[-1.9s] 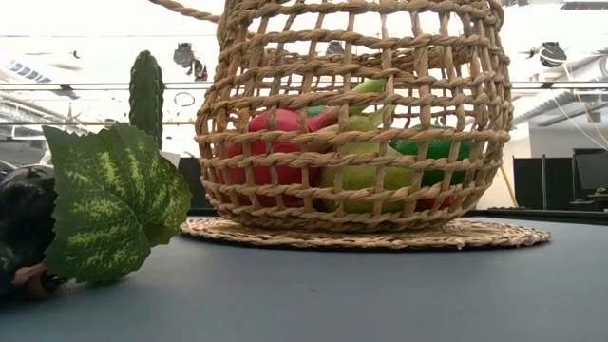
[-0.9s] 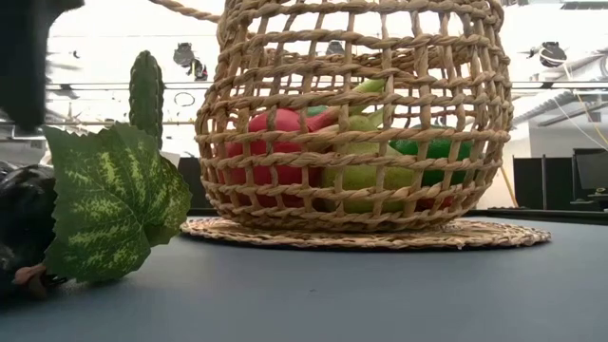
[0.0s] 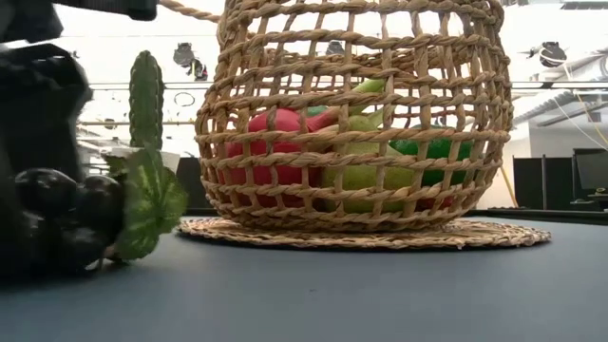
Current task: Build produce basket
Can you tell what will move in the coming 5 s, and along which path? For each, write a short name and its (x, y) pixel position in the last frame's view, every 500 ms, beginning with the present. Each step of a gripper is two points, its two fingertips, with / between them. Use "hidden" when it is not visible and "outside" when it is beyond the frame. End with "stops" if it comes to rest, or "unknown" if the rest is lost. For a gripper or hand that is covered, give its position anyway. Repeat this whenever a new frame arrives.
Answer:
dark grape bunch with leaves: (67, 213) (71, 213) (71, 213) (73, 212) (76, 211) (78, 212) (81, 213) (83, 214) (84, 215) (100, 215) (141, 215)
robot's left gripper: (79, 221)/(1, 266) (96, 173)/(17, 145) (107, 144)/outside (112, 141)/(58, 130) (80, 168)/(39, 168) (98, 167)/(72, 167) (117, 151)/(95, 140) (6, 100)/outside outside outside (24, 197)/outside
robot's right gripper: outside outside outside outside/(278, 73) outside/(294, 88) outside/(296, 87) outside/(294, 92) outside/(261, 73) outside outside outside/(301, 121)

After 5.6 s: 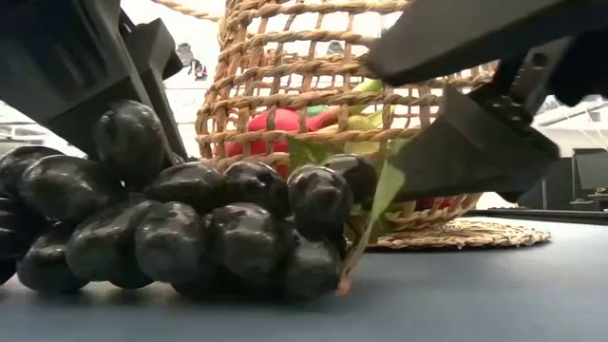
dark grape bunch with leaves: (190, 215) (190, 218) (182, 219) (169, 219) (157, 217) (152, 190) (157, 185) (153, 188) (161, 208) (168, 222) (175, 227)
robot's left gripper: (183, 186)/(167, 186) (170, 185)/(152, 183) (214, 170)/(205, 163) (218, 164)/(208, 155) (204, 160)/(187, 151) (165, 76)/(135, 46) (182, 69)/(164, 21) (165, 169)/(135, 134) (170, 168)/(153, 155) (168, 167)/(156, 158) (188, 169)/(179, 162)
robot's right gripper: (363, 113)/(368, 210) (500, 155)/(440, 261) (352, 223)/(366, 270) (301, 232)/(324, 269) (304, 239)/(308, 245) (294, 195)/(295, 196) (301, 192)/(301, 193) (298, 185)/(298, 190) (300, 183)/(300, 197) (339, 225)/(327, 252) (329, 183)/(305, 213)

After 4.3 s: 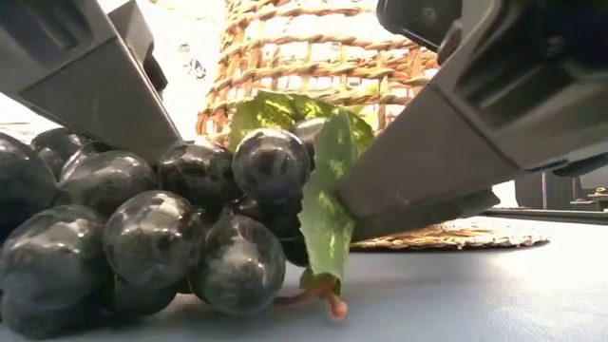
dark grape bunch with leaves: (166, 220) (171, 224) (181, 232) (178, 233) (176, 234) (172, 174) (166, 100) hidden hidden hidden hidden
robot's left gripper: (169, 166)/(157, 157) (180, 168)/(170, 160) (188, 170)/(179, 163) (189, 170)/(180, 163) (190, 169)/(181, 162) (214, 82)/(204, 63) outside outside outside outside outside
robot's right gripper: (337, 229)/(330, 252) (312, 157)/(297, 203) (339, 219)/(318, 230) (342, 240)/(314, 239) (314, 279)/(305, 275) (314, 210)/(310, 213) (352, 19)/(345, 33) outside outside outside outside

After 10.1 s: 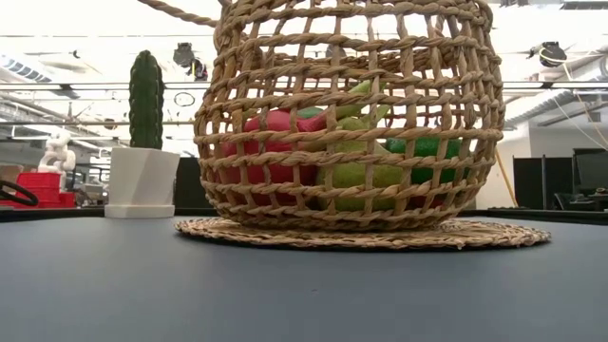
dark grape bunch with leaves: hidden hidden (352, 18) (362, 22) (373, 34) (385, 49) (391, 69) (397, 82) (397, 86) (394, 91) (396, 101)
robot's right gripper: outside outside outside outside (378, 14)/(378, 14) (386, 36)/(386, 36) (397, 49)/(397, 48) (408, 60)/(407, 59) (410, 63)/(407, 59) (397, 48)/(390, 41) outside

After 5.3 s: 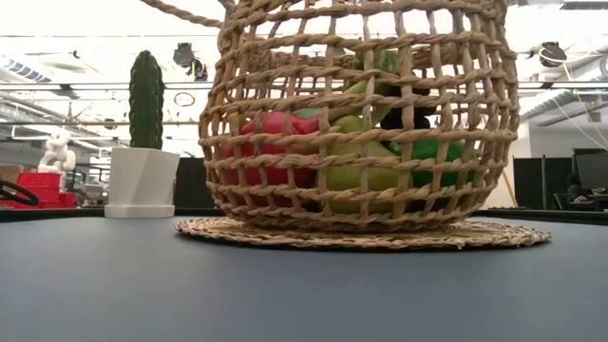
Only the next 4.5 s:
robot's left gripper: outside outside outside outside outside outside (190, 8)/(190, 7) (197, 31)/(197, 31) (189, 56)/(189, 56) (188, 62)/(188, 62)
robot's right gripper: outside outside outside outside outside outside outside (515, 7)/(515, 7) (525, 3)/(525, 3) (523, 22)/(523, 22)

